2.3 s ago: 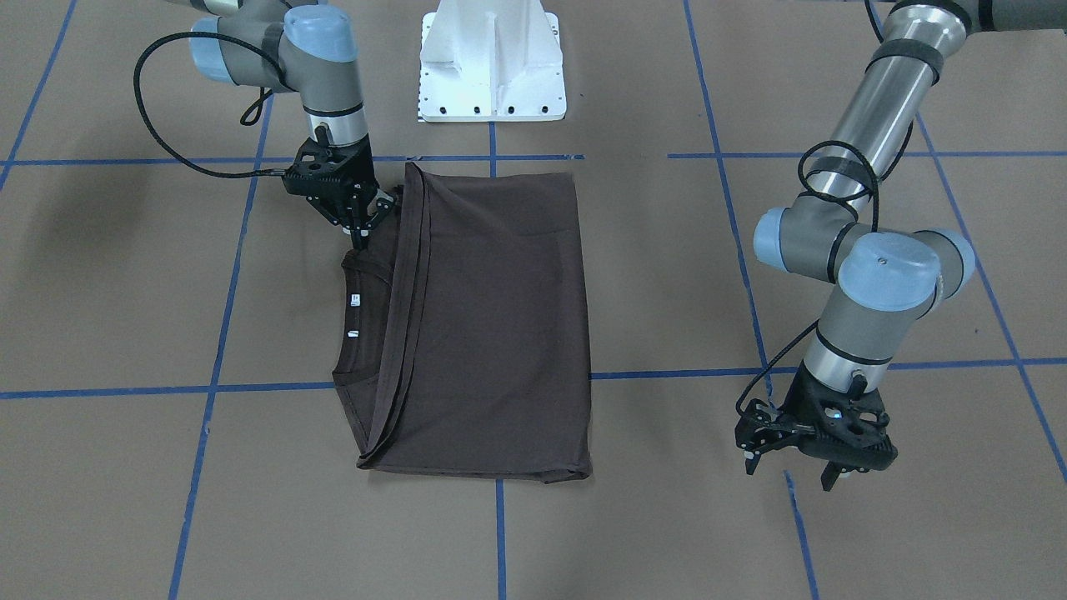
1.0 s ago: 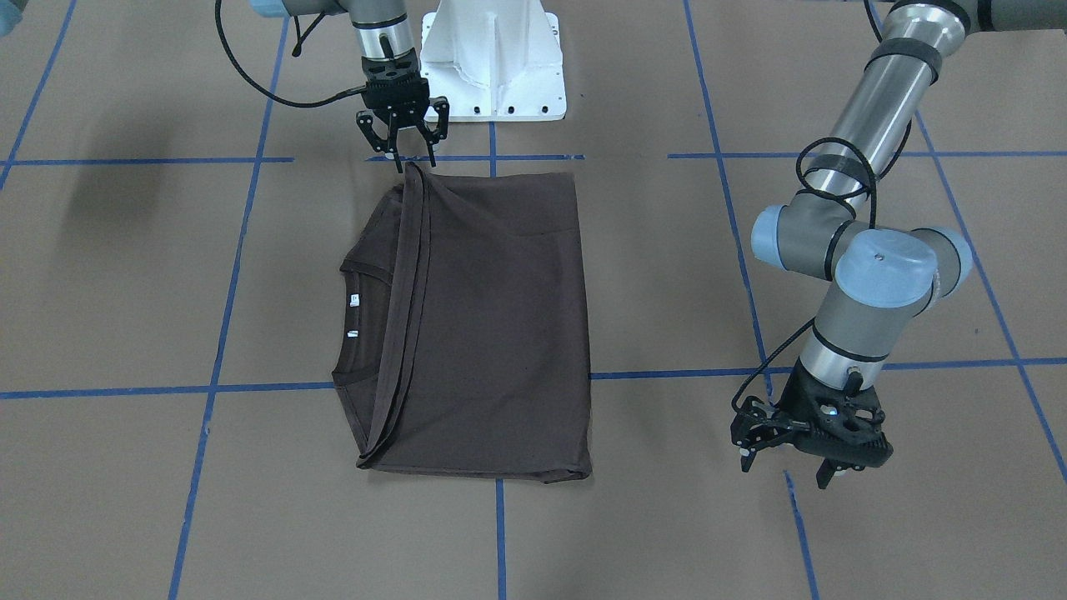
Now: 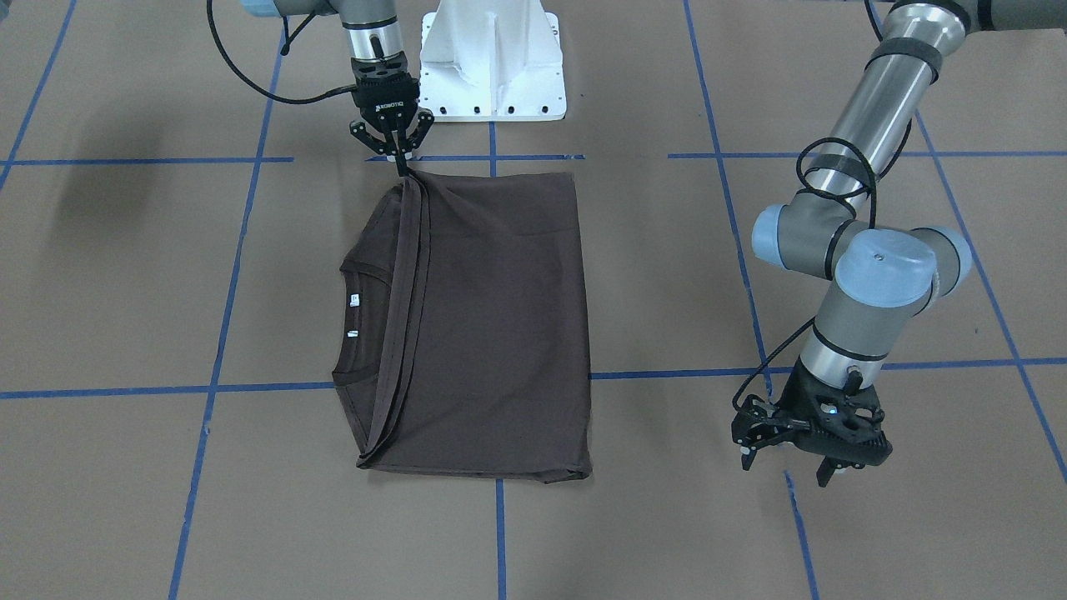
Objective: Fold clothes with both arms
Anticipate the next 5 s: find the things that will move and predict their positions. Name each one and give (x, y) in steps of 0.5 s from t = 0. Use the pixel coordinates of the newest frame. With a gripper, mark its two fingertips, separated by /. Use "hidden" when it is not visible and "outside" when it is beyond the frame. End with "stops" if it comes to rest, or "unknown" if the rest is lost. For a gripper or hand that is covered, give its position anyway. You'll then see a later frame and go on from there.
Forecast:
robot's left gripper: (816, 482)/(746, 466) (815, 481)/(746, 465) (811, 480)/(742, 464) (741, 431)/(679, 416) (645, 280)/(595, 266) (578, 196)/(547, 192) (558, 176)/(534, 175) (555, 171)/(531, 170) (543, 170)/(536, 169) (537, 166)/(537, 166) (535, 164)/(534, 164)
robot's right gripper: (405, 175)/(404, 175) (373, 171)/(373, 171) (383, 163)/(365, 165) (410, 123)/(360, 134) (402, 125)/(352, 136) (385, 147)/(335, 155) (381, 154)/(331, 161) (380, 155)/(330, 161) (379, 159)/(329, 165) (379, 185)/(335, 179) (405, 206)/(361, 193)

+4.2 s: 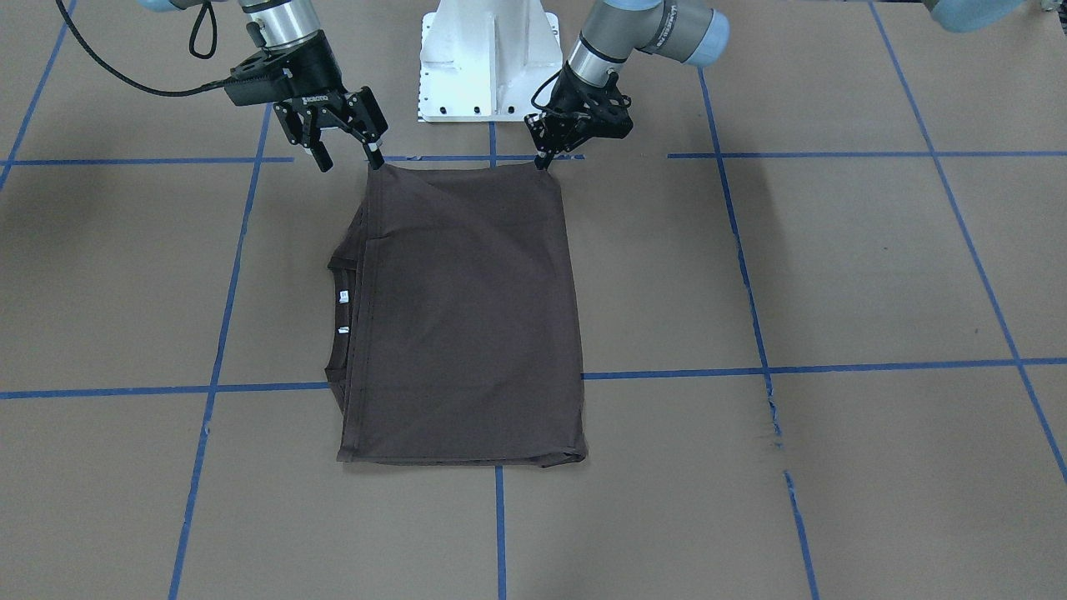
dark brown T-shirt: (462, 318) (462, 318) (462, 318) (462, 318) (462, 318) (462, 318) (462, 318) (470, 289) (479, 259) (486, 241) (487, 252)
robot's left gripper: (539, 169)/(538, 169) (537, 165)/(536, 165) (534, 163)/(533, 163) (533, 163)/(532, 163) (533, 163)/(532, 163) (533, 163)/(533, 163) (533, 163)/(532, 163) (531, 161)/(531, 161) (533, 118)/(532, 117) (551, 42)/(550, 42) (556, 70)/(555, 70)
robot's right gripper: (378, 168)/(330, 170) (388, 197)/(345, 187) (411, 203)/(368, 191) (415, 197)/(372, 184) (414, 197)/(372, 184) (414, 200)/(375, 188) (408, 201)/(384, 192) (404, 198)/(402, 197) (415, 184)/(413, 184) (405, 103)/(403, 103) (414, 121)/(412, 120)

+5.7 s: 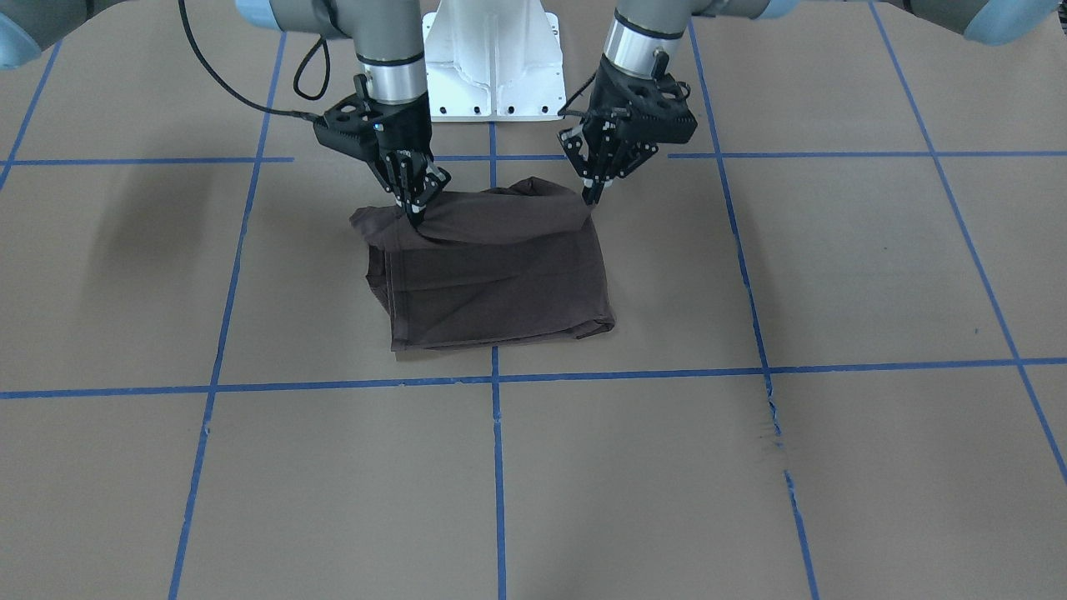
dark brown T-shirt: (488, 267) (488, 272) (488, 277) (488, 278) (488, 278) (489, 279) (490, 285) stops
robot's left gripper: (589, 202)/(588, 202) (601, 278)/(599, 278) (601, 296)/(599, 296) (628, 298)/(582, 293) (637, 293)/(578, 286) (637, 293)/(578, 286) (636, 291)/(578, 284) (632, 293)/(574, 287) (625, 306)/(569, 303) (633, 318)/(578, 316) (692, 374)/(634, 377)
robot's right gripper: (415, 223)/(413, 222) (436, 283)/(435, 282) (440, 300)/(432, 297) (479, 289)/(433, 277) (504, 263)/(448, 257) (493, 294)/(436, 289) (458, 391)/(397, 380) (439, 433)/(373, 419) (426, 413)/(360, 401) (418, 408)/(352, 397) (417, 407)/(352, 397)

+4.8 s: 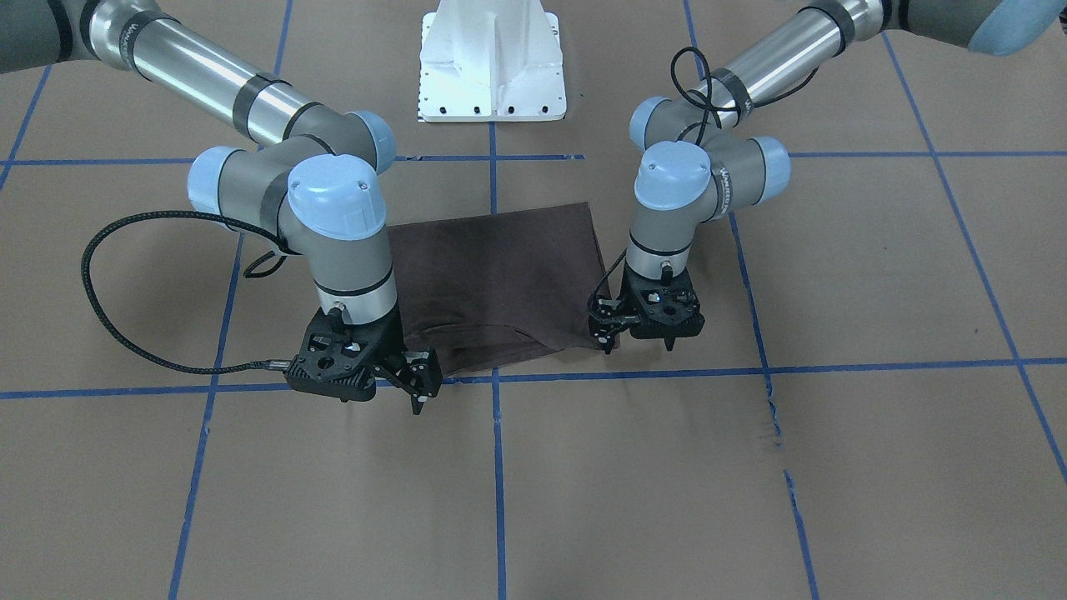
robot's left gripper: (663, 346)/(606, 348) (713, 394)/(654, 396) (711, 382)/(649, 377) (778, 333)/(711, 318) (988, 295)/(908, 269) outside/(1039, 225) outside outside outside/(1065, 146) stops
robot's right gripper: (417, 408)/(352, 397) (417, 406)/(352, 396) (391, 391)/(323, 386) (244, 328)/(166, 332) (11, 278)/outside outside outside stops

